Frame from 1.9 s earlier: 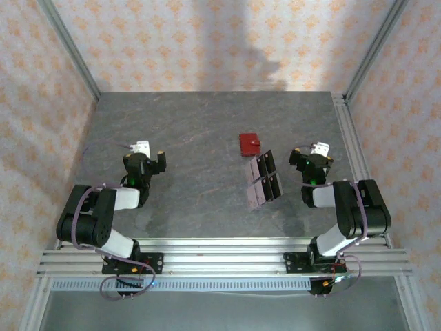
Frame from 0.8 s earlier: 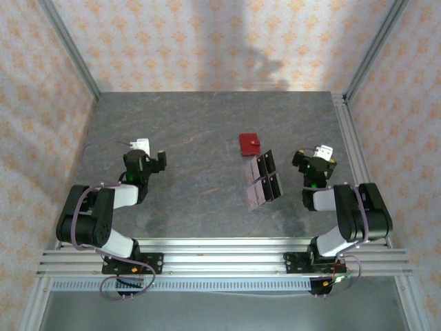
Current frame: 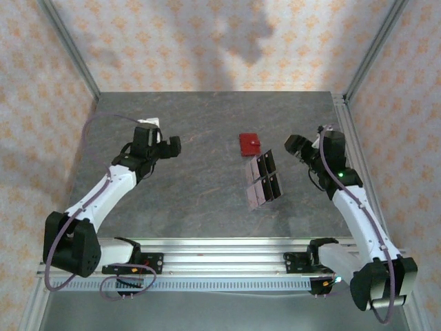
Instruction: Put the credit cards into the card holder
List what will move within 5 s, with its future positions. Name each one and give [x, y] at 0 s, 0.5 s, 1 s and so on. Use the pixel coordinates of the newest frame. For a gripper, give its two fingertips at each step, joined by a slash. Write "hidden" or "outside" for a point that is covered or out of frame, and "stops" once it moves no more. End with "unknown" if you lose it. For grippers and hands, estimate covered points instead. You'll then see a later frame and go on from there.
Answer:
clear tiered stand with cards: [264, 180] [264, 180] [264, 179] [264, 177] [267, 175] [277, 170] [281, 162] stops
pale pink credit card: [252, 197] [252, 197] [252, 197] [252, 194] [256, 191] [265, 185] [270, 176] stops
robot's left gripper: [149, 143]/[174, 141] [168, 150]/[193, 149] [170, 152]/[195, 151] [173, 152]/[198, 152] [174, 152]/[198, 152] [173, 153]/[198, 153] [176, 154]/[200, 155] [176, 154]/[200, 155] [172, 154]/[196, 153] [159, 146]/[184, 141] [161, 146]/[185, 141]
robot's right gripper: [290, 141]/[304, 150] [278, 174]/[291, 178] [277, 182]/[287, 185] [274, 183]/[280, 185] [277, 181]/[279, 182] [289, 176]/[290, 176] [294, 164]/[297, 165] [290, 156]/[305, 157] [263, 133]/[278, 135] [247, 133]/[258, 132] [252, 139]/[261, 138]

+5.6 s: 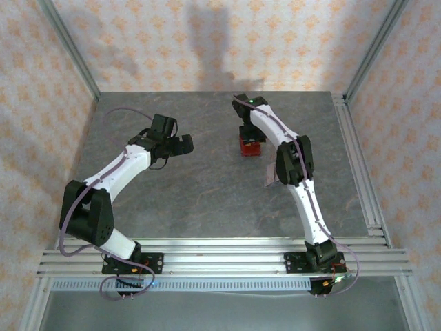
red card holder wallet: [249, 144] [250, 145] [250, 146] [250, 146] [250, 146] [247, 155] [233, 174] [222, 185] stops
robot's right gripper: [251, 144]/[259, 142] [253, 143]/[255, 143] [251, 146]/[251, 146] [235, 154]/[241, 154] [241, 131]/[260, 133] [239, 145]/[256, 147] [229, 165]/[244, 167] [208, 167]/[232, 169] [219, 166]/[233, 167] [221, 180]/[233, 179] [221, 182]/[231, 181]

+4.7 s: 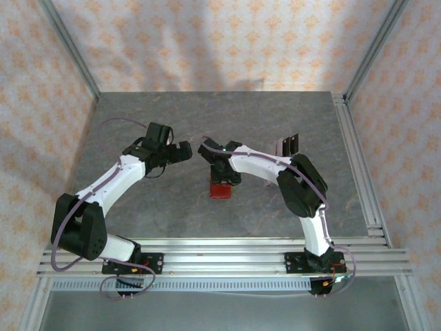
red card holder wallet: [220, 185] [220, 186] [220, 186] [220, 186] [220, 186] [218, 186] [216, 185] [213, 183] stops
robot's left gripper: [164, 157]/[186, 151] [164, 157]/[186, 151] [164, 157]/[186, 151] [164, 157]/[186, 151] [164, 157]/[186, 151] [164, 158]/[186, 151] [170, 166]/[191, 159] [184, 167]/[198, 159] [193, 170]/[205, 163] [203, 169]/[204, 169] [204, 169]/[204, 169]
robot's right gripper: [220, 180]/[232, 179] [222, 182]/[230, 181] [220, 181]/[230, 180] [219, 182]/[228, 181] [222, 184]/[226, 183] [223, 183]/[223, 183] [220, 178]/[220, 178] [218, 176]/[218, 176] [216, 176]/[216, 176] [217, 175]/[217, 175] [230, 171]/[230, 171]

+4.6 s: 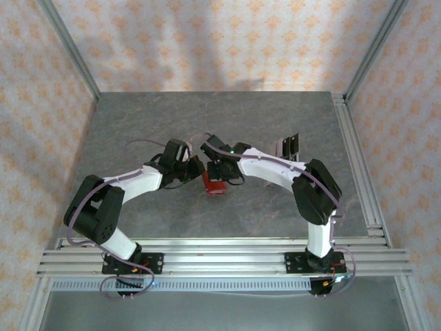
red card holder wallet: [214, 182] [214, 181] [214, 183] [213, 183] [212, 182] [212, 182] [211, 182] [209, 185] stops
robot's left gripper: [204, 169]/[204, 169] [204, 169]/[205, 168] [191, 176]/[204, 171] [191, 172]/[205, 168] [193, 173]/[207, 168] [193, 173]/[207, 168] [193, 173]/[206, 168] [188, 179]/[198, 176] [181, 181]/[192, 178] [178, 183]/[190, 179] [179, 179]/[192, 176]
robot's right gripper: [218, 175]/[218, 175] [229, 172]/[229, 172] [224, 175]/[224, 175] [220, 173]/[220, 173] [218, 168]/[218, 168] [218, 168]/[218, 168] [218, 168]/[218, 168] [226, 176]/[226, 176] [236, 185]/[242, 186] [231, 178]/[252, 181] [218, 167]/[230, 170]

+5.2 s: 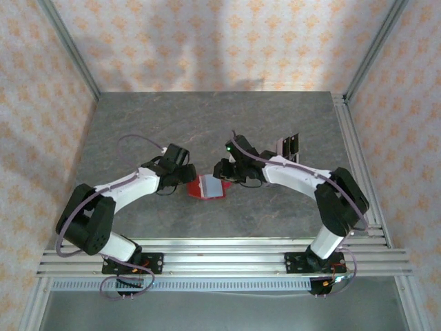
robot's left gripper: [178, 176]/[191, 173] [173, 181]/[186, 179] [172, 186]/[184, 184] [175, 183]/[187, 180] [176, 182]/[188, 179] [176, 182]/[188, 179] [177, 181]/[188, 179] [176, 181]/[188, 179] [165, 177]/[178, 173] [156, 179]/[168, 173] [160, 178]/[172, 172]
robot's right gripper: [216, 175]/[222, 176] [219, 181]/[226, 183] [219, 182]/[226, 183] [210, 174]/[219, 175] [212, 180]/[220, 181] [212, 181]/[220, 181] [209, 179]/[217, 180] [204, 178]/[212, 179] [199, 177]/[207, 179] [182, 183]/[190, 185] [183, 179]/[193, 181]

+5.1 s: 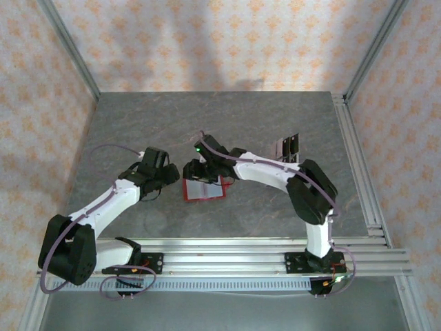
pale pink credit card: hidden hidden hidden [271, 174] [271, 174] [270, 175] [269, 175] [269, 172] hidden hidden [248, 163]
robot's left gripper: [161, 178]/[174, 173] [178, 180]/[191, 177] [174, 185]/[188, 184] [176, 184]/[189, 182] [177, 182]/[191, 181] [178, 182]/[191, 181] [178, 182]/[191, 181] [178, 182]/[191, 181] [179, 181]/[192, 179] [180, 177]/[193, 176] [179, 171]/[193, 170]
robot's right gripper: [186, 177]/[196, 179] [207, 184]/[215, 185] [213, 185]/[220, 186] [229, 163]/[237, 164] [263, 165]/[271, 165] [268, 171]/[276, 171] [270, 173]/[275, 173] [271, 173]/[273, 173] [271, 172]/[271, 172] [270, 166]/[270, 166] [257, 161]/[257, 161]

